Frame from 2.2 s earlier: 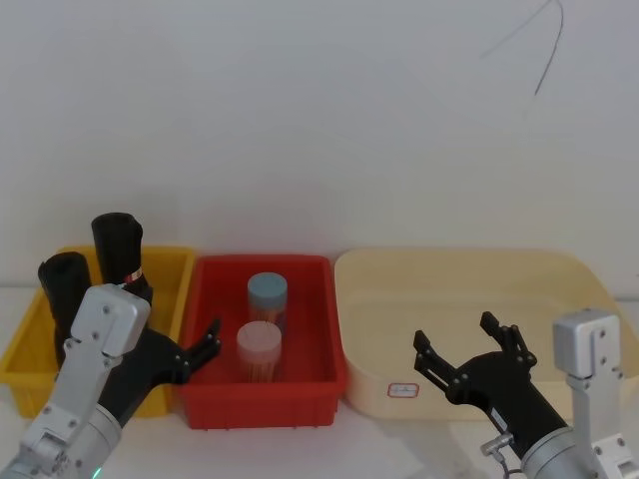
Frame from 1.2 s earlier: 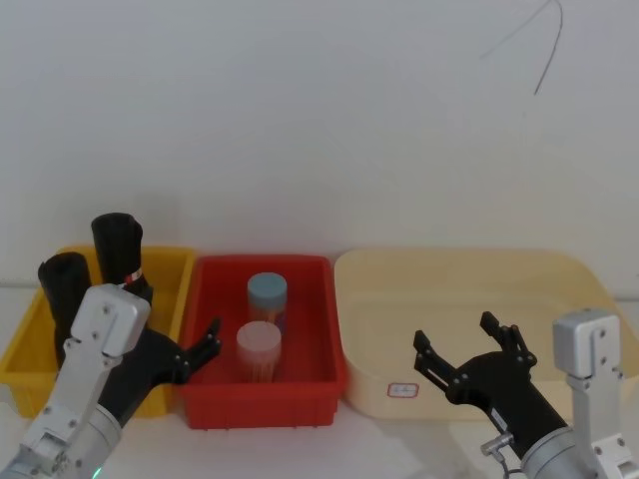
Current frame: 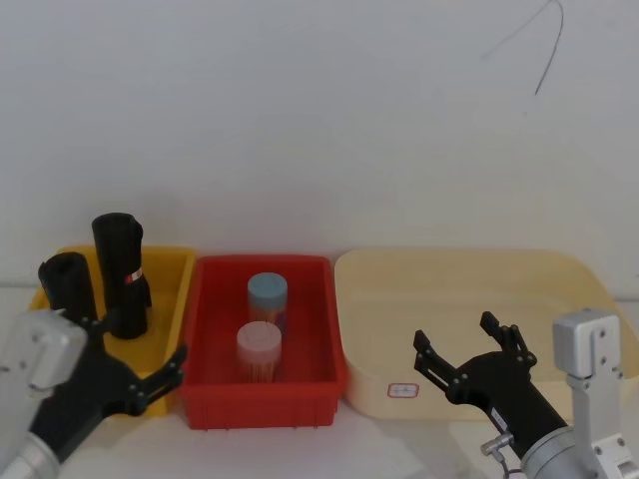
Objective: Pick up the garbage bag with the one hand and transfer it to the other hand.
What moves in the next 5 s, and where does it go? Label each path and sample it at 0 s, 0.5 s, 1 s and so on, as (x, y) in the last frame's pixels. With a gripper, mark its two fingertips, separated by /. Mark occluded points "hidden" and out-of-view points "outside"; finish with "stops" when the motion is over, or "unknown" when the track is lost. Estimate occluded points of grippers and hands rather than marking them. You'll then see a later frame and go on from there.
black garbage bag roll: (75, 313) (75, 313) (75, 313) (75, 313) (75, 313) (76, 313) (79, 312) (91, 271) (102, 230) (151, 222) (215, 246)
robot's left gripper: (124, 310)/(188, 347) (57, 300)/(124, 333) (14, 290)/(83, 315) (16, 288)/(82, 310) (35, 277)/(100, 298) (57, 268)/(112, 285) (76, 269)/(105, 278) (85, 249)/(108, 258) (101, 178)/(124, 191) (152, 159)/(173, 173) (231, 191)/(248, 206)
robot's right gripper: (420, 336)/(484, 317) (420, 336)/(484, 317) (420, 336)/(484, 317) (420, 336)/(484, 317) (420, 336)/(484, 317) (420, 336)/(484, 317) (420, 336)/(484, 317) (405, 345)/(465, 317) (393, 345)/(447, 304) (370, 369)/(415, 314) (348, 384)/(390, 326)

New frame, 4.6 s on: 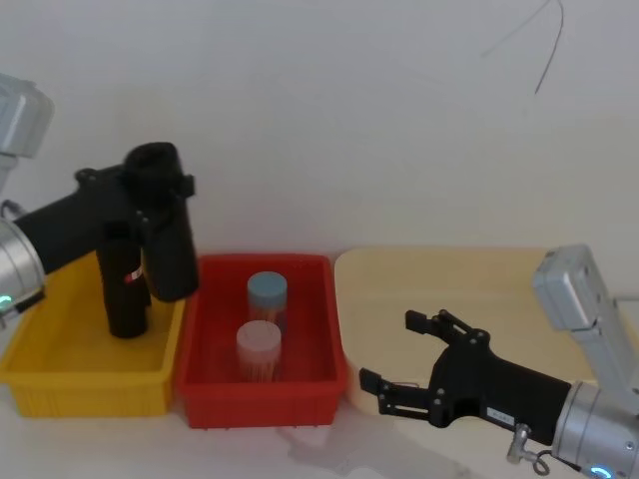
black garbage bag roll: (163, 222) (228, 253) (282, 280) (314, 300) (325, 314) (321, 320) (325, 322) (354, 313) (397, 292) (441, 255) (454, 244)
robot's left gripper: (168, 164)/(188, 178) (245, 197)/(262, 212) (300, 218)/(316, 234) (333, 237)/(348, 254) (347, 250)/(362, 267) (351, 254)/(367, 270) (351, 251)/(372, 275) (342, 243)/(382, 286) (332, 237)/(375, 282) (274, 220)/(320, 257) (214, 233)/(265, 262)
robot's right gripper: (366, 374)/(409, 318) (344, 384)/(386, 326) (330, 380)/(372, 323) (312, 373)/(355, 316) (288, 370)/(332, 314) (281, 362)/(314, 320) (287, 357)/(316, 322) (324, 339)/(350, 312) (371, 316)/(397, 292) (416, 273)/(444, 254) (434, 258)/(462, 241)

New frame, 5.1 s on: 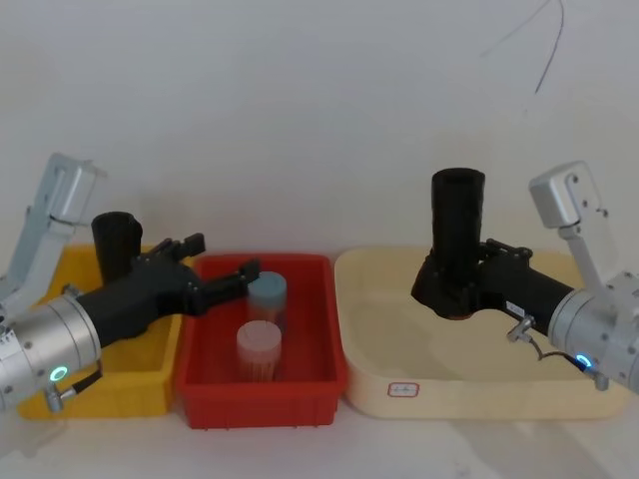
black garbage bag roll: (455, 243) (475, 335) (496, 341) stops
robot's left gripper: (205, 237)/(257, 265) (183, 248)/(237, 273) (177, 251)/(232, 276) (174, 254)/(228, 279) (168, 253)/(223, 277) stops
robot's right gripper: (432, 260)/(460, 243) (417, 273)/(463, 243) (414, 277)/(464, 243) (400, 294)/(449, 260) (372, 318)/(416, 280) (349, 317)/(391, 276) (331, 307)/(372, 267) (303, 321)/(342, 282) (275, 335)/(314, 291) (250, 346)/(288, 300) (238, 355)/(275, 309)

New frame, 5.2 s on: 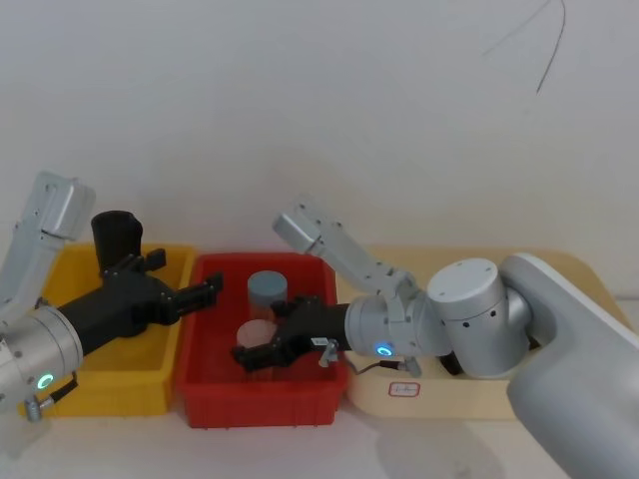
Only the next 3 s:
toothpick jar with pink lid: (259, 353) (258, 353) (261, 348) (297, 304) (358, 256) (416, 293) (402, 340)
robot's right gripper: (235, 354)/(273, 310) (232, 355)/(265, 316) (236, 348)/(261, 319) (265, 301)/(293, 277) (347, 219)/(377, 201) (409, 239)/(448, 215) (423, 248)/(471, 220)

